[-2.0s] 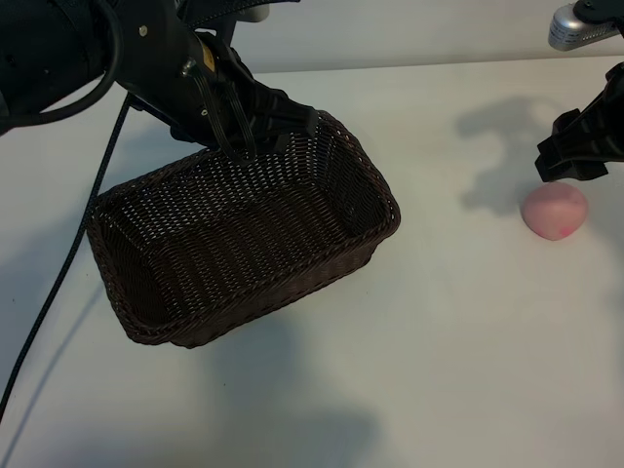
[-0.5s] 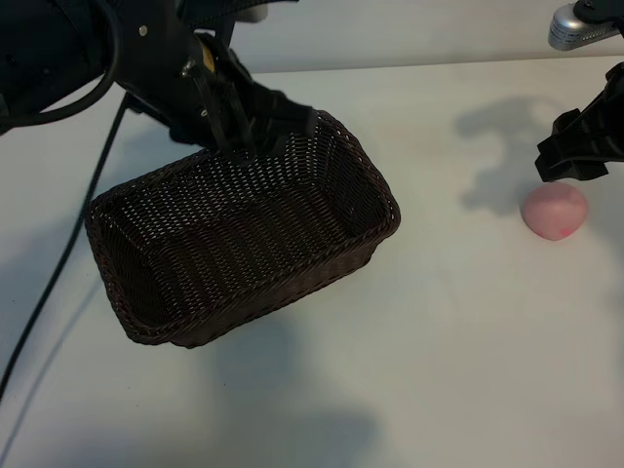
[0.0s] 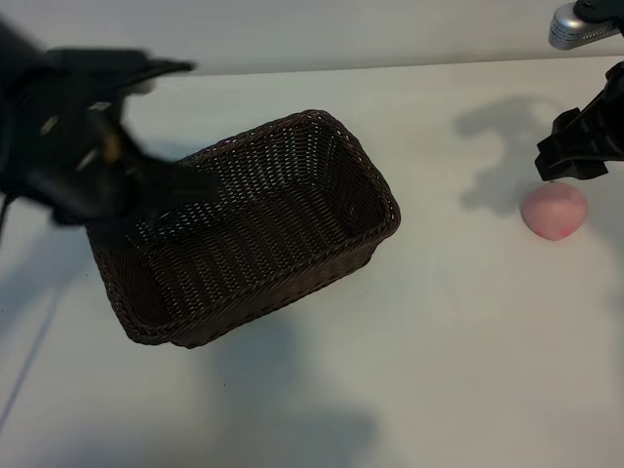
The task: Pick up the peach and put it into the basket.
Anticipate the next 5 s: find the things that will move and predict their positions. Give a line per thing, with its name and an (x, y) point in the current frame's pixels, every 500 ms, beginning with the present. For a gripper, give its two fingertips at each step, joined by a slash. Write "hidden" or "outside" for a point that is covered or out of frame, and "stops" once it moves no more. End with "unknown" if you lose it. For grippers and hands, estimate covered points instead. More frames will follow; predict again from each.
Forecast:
dark brown wicker basket: (244, 229) (244, 229) (244, 229) (244, 229) (244, 229) (253, 228) (260, 225) (276, 202) (298, 156) (360, 180) (377, 179)
left gripper: (211, 193)/(181, 213) (122, 237)/(97, 271) (135, 237)/(109, 268) (174, 270)/(135, 292) (170, 276)/(142, 291) (170, 266)/(144, 279) (157, 234)/(133, 246) (163, 197)/(139, 205) (184, 149)/(159, 154) (256, 169)/(231, 175) (275, 175)/(251, 182)

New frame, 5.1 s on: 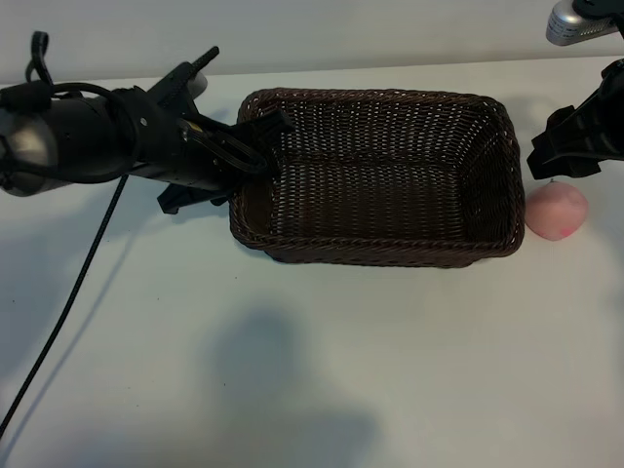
left gripper: (276, 175)/(252, 182) (276, 189)/(251, 196) (259, 174)/(233, 181) (242, 160)/(215, 165) (224, 146)/(197, 149) outside outside outside outside outside outside
right gripper: (538, 177)/(576, 176) (538, 177)/(576, 176) (538, 177)/(576, 176) (538, 177)/(576, 176) (538, 177)/(576, 176) (538, 180)/(577, 178) (538, 182)/(577, 180) (538, 182)/(577, 180) (537, 182)/(576, 180) (536, 181)/(575, 179) (551, 188)/(582, 183)

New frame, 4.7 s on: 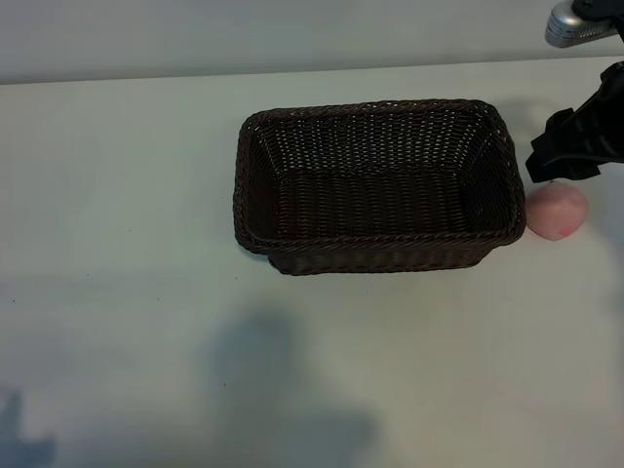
pink peach: (555, 211) (555, 211) (556, 208) (568, 174) (581, 141) (517, 141) (438, 148) (396, 174) (387, 197) (385, 206) (384, 208)
right gripper: (535, 180)/(574, 178) (562, 194)/(588, 187) (538, 200)/(592, 198) (550, 162)/(592, 169) (563, 125)/(593, 140) (498, 127)/(528, 140) (420, 136)/(452, 144) (376, 161)/(407, 171) (365, 186)/(392, 198) outside outside

